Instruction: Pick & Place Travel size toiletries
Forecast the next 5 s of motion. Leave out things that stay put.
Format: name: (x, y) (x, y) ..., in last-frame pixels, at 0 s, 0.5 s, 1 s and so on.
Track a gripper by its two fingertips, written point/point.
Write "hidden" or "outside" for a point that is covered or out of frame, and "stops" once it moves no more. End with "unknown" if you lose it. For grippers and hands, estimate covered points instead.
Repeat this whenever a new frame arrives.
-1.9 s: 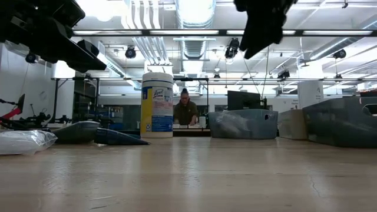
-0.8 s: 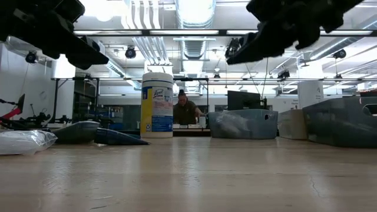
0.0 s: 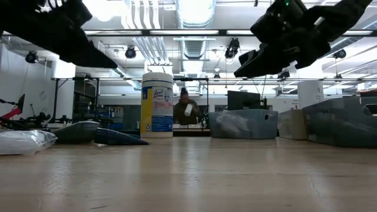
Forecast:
gray plastic bottle: (75, 132) (75, 132) (78, 132) (95, 134) (114, 133) (116, 133) (116, 133) (104, 133) (91, 134) (81, 134) (81, 134)
dark blue tube: (117, 138) (117, 138) (118, 138) (133, 138) (152, 139) (154, 139) (154, 139) (157, 140) (160, 141) stops
clear bag of white toiletries: hidden hidden hidden (131, 132) (150, 134) (153, 134) (152, 135) (148, 136) (144, 136) (141, 136) (141, 136)
robot's left gripper: (117, 65)/(115, 63) (80, 98)/(82, 100) (68, 125)/(65, 130) (104, 135)/(99, 140) (164, 116)/(162, 120) (166, 105)/(167, 110) (152, 121)/(153, 126) (136, 139)/(134, 138) (157, 111)/(155, 114) (164, 116)/(163, 120) (162, 118)/(162, 121)
robot's right gripper: (236, 75)/(235, 75) (239, 80)/(239, 80) (245, 73)/(245, 73) stops

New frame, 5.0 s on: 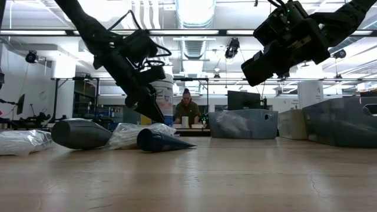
dark disposable razor: hidden hidden hidden (165, 138) (164, 138) (162, 138) (168, 131) (179, 114) (196, 83) (208, 51) (213, 28)
robot's left gripper: (163, 118)/(162, 121) (163, 123)/(161, 127) (166, 136)/(165, 140) (167, 132)/(167, 134) (166, 134)/(165, 135) (161, 138)/(161, 139) (168, 135)/(168, 135) (184, 115)/(184, 115) (203, 81)/(204, 81) (214, 49)/(215, 48) (217, 25)/(218, 23)
robot's right gripper: (243, 72)/(243, 72) (243, 71)/(243, 71) (243, 71)/(243, 71) (244, 72)/(244, 72) (244, 72)/(244, 72) (244, 72)/(244, 72) (243, 71)/(243, 71) (242, 69)/(242, 69) (238, 62)/(238, 62) (236, 56)/(231, 60) (221, 42)/(218, 48)

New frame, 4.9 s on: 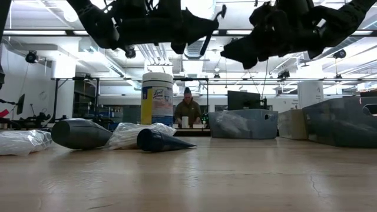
dark disposable razor: (213, 29) (213, 25) (213, 26) (213, 31) (214, 35) (221, 31) (234, 36) (247, 61) (262, 84) (283, 92) (288, 98)
robot's left gripper: (217, 28)/(218, 27) (217, 22)/(218, 21) (217, 26)/(218, 24) (217, 30)/(218, 29) (215, 39)/(218, 33) (201, 33)/(201, 26) (175, 40)/(175, 33) (162, 49)/(160, 41) stops
robot's right gripper: (223, 49)/(220, 54) (216, 30)/(213, 36) (199, 47)/(198, 50) (201, 53)/(200, 54) (202, 57)/(202, 58) (211, 52)/(211, 53) (225, 53)/(225, 54) (238, 74)/(238, 75) (261, 98)/(262, 99) (288, 106)/(289, 106) (293, 112)/(294, 112)

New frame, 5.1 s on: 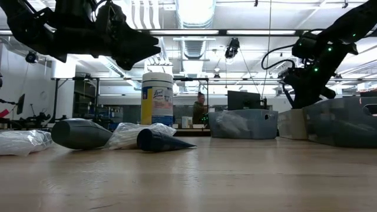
robot's left gripper: (161, 51)/(160, 43) (161, 51)/(160, 43) (161, 51)/(159, 43) (161, 51)/(159, 43) (161, 51)/(159, 43) (161, 52)/(159, 45) (160, 57)/(159, 49) (157, 53)/(151, 43) (150, 83)/(145, 77) (147, 124)/(143, 125) (146, 136)/(143, 138)
robot's right gripper: (293, 112)/(295, 113) (293, 113)/(297, 114) (292, 113)/(298, 115) (283, 106)/(287, 108) (269, 95)/(270, 97) (253, 80)/(254, 82) (247, 60)/(246, 64) (251, 42)/(249, 45) (254, 35)/(251, 40) stops

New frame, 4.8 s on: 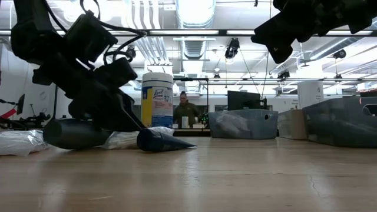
clear bag of white toiletries: (138, 138) (142, 135) (145, 132) (165, 118) (173, 105) (176, 98) (176, 100) (176, 101) (176, 102) (182, 109) (198, 117)
robot's left gripper: (146, 135)/(142, 138) (146, 135)/(145, 137) (154, 128)/(154, 128) (170, 110)/(170, 110) (179, 99)/(179, 99) (185, 90)/(185, 89) (185, 89)/(185, 89) (184, 92)/(184, 92) (184, 91)/(184, 91) (185, 91)/(185, 91) (181, 99)/(181, 97)
robot's right gripper: (254, 34)/(251, 40) (253, 40)/(252, 43) (237, 61)/(235, 66) (210, 68)/(208, 73) (187, 79)/(186, 82) (188, 84)/(188, 86) (188, 85)/(189, 88) (191, 89)/(192, 96) (192, 94)/(193, 95) (197, 102)/(197, 102) (208, 105)/(208, 105)

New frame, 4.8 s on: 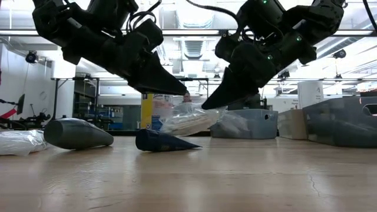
dark blue tube: (163, 141) (163, 141) (163, 141) (163, 141) (163, 141) (163, 141) (163, 141) (163, 141) (163, 141) (166, 142) (174, 142)
clear bag of white toiletries: (190, 121) (211, 112) (233, 104) (246, 108) (254, 119) (257, 123) stops
robot's left gripper: (184, 93)/(185, 91) (178, 103)/(179, 101) (177, 105)/(177, 103) (177, 105)/(177, 103) (177, 105)/(176, 104) (175, 107)/(175, 106) (175, 107)/(175, 106) (174, 109)/(174, 107) (173, 110)/(172, 108) (165, 130)/(164, 126) (167, 153)/(167, 153)
robot's right gripper: (202, 109)/(202, 109) (219, 87)/(219, 87) (242, 84)/(242, 84) (257, 97)/(257, 97) (256, 100)/(258, 100) (246, 100)/(254, 103) (230, 79)/(236, 85) (236, 73)/(237, 80) (238, 73)/(239, 79) (240, 62)/(240, 66) (240, 64)/(240, 66)

